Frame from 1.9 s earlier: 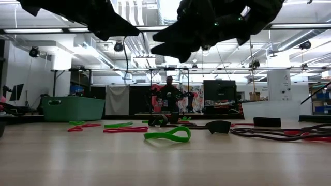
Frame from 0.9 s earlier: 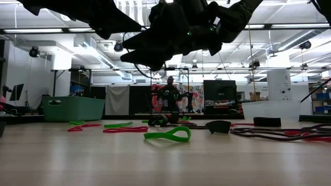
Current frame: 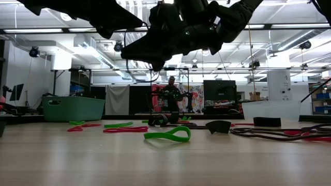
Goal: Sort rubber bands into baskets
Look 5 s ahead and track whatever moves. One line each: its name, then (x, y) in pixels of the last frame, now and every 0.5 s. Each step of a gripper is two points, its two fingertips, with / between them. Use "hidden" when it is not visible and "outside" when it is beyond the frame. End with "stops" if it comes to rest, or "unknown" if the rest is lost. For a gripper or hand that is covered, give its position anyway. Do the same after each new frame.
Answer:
thin black rubber band: (141, 56) (137, 58) (162, 55) (204, 46) (230, 55) hidden hidden hidden hidden hidden hidden
robot's left gripper: (140, 23)/(140, 23) (140, 25)/(140, 22) (137, 20)/(136, 13) (126, 47)/(125, 44) (115, 67)/(116, 66) (125, 52)/(126, 51) (124, 52)/(126, 51) (125, 52)/(127, 50) (125, 52)/(127, 50) (127, 54)/(127, 50) (136, 68)/(134, 63)
robot's right gripper: (123, 52)/(123, 54) (124, 57)/(124, 57) (157, 53)/(157, 53) (202, 30)/(202, 30) (211, 49)/(211, 49) outside outside outside outside outside (241, 35)/(241, 33)

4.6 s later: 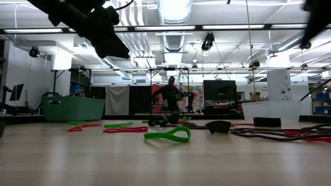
wide black rubber band: (158, 120) (158, 120) (158, 120) (158, 120) (158, 120) (159, 115) (167, 91) (173, 73) (175, 64) (176, 60) (176, 60)
robot's left gripper: (128, 57)/(128, 52) (140, 69)/(138, 65) (153, 79)/(151, 77) (154, 102)/(154, 103) (156, 119)/(155, 122) (156, 120)/(156, 120) (171, 92)/(171, 92) (176, 77)/(176, 77) (180, 65)/(180, 65) stops
robot's right gripper: (303, 40)/(300, 42) (235, 36)/(235, 34) (216, 46)/(216, 46) (204, 41)/(206, 45) (203, 42)/(206, 48) (204, 43)/(206, 49) (195, 58)/(199, 62) (177, 61)/(181, 61) (175, 57)/(178, 58) (175, 56)/(177, 56) (175, 56)/(175, 56)

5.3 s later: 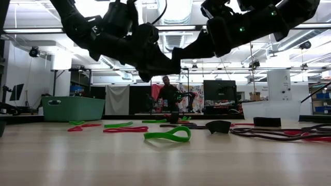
wide black rubber band: (176, 60) (185, 71) (194, 82) (205, 89) (220, 84) (236, 80) (247, 84) (264, 89) hidden hidden hidden
robot's left gripper: (178, 71)/(178, 69) (173, 79)/(174, 74) (163, 83)/(164, 78) (159, 84)/(159, 77) (139, 90)/(140, 85) (138, 91)/(139, 86) (116, 97)/(116, 95) (125, 88)/(126, 85) (128, 85)/(129, 83) (124, 89)/(125, 87) (115, 96)/(114, 95)
robot's right gripper: (176, 56)/(176, 56) (182, 69)/(182, 69) (195, 85)/(195, 85) (208, 86)/(208, 86) (229, 72)/(229, 72) (236, 75)/(236, 75) (249, 81)/(249, 81) (264, 85)/(264, 85) (266, 90)/(270, 87) (247, 91)/(253, 88) (220, 82)/(224, 80)

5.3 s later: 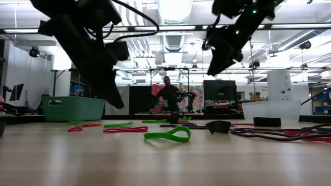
green rubber band: (118, 125) (118, 125) (118, 125) (118, 125) (117, 125) (117, 125) (117, 125) (117, 125) (118, 125) (120, 115) (122, 101)
robot's left gripper: (120, 107)/(122, 107) (120, 115)/(124, 117) (118, 124)/(123, 129) (120, 129)/(120, 129) (127, 82)/(127, 82) (109, 59)/(109, 58) (111, 109)/(113, 110) (110, 127)/(111, 131) (111, 133)/(111, 133) (119, 116)/(119, 116) (118, 79)/(118, 79)
robot's right gripper: (208, 73)/(212, 74) (206, 65)/(208, 68) (204, 71)/(207, 73) (204, 71)/(207, 73) (204, 72)/(207, 74) (203, 76)/(206, 79) stops

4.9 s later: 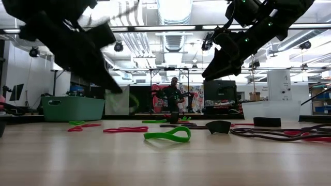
robot's left gripper: (120, 90)/(120, 90) (66, 18)/(66, 18) outside outside outside outside (26, 23)/(17, 20) (89, 50)/(87, 49) (117, 38)/(117, 37) (123, 45)/(122, 44) (131, 55)/(131, 55)
robot's right gripper: (203, 76)/(206, 79) (203, 76)/(206, 79) (203, 76)/(206, 79) (203, 76)/(206, 79) (203, 76)/(206, 79) (203, 76)/(206, 79) (203, 76)/(206, 79) (202, 75)/(206, 79) (199, 64)/(200, 67) (210, 66)/(211, 70) (197, 83)/(199, 84)

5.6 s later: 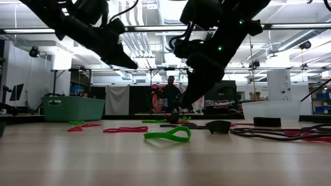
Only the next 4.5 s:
robot's left gripper: (136, 67)/(136, 67) (137, 66)/(137, 66) (137, 66)/(138, 65) (137, 66)/(138, 65) (138, 63)/(138, 63) (138, 59)/(138, 59) (144, 61)/(144, 60) (147, 67)/(147, 66) (144, 70)/(143, 68) (143, 75)/(142, 73)
robot's right gripper: (182, 108)/(184, 107) (181, 133)/(185, 128) (192, 156)/(192, 155) (181, 113)/(181, 113) (173, 85)/(173, 85) (171, 131)/(175, 128) (172, 142)/(173, 140) (166, 123)/(166, 123) (164, 117)/(164, 117) (224, 102)/(224, 102)

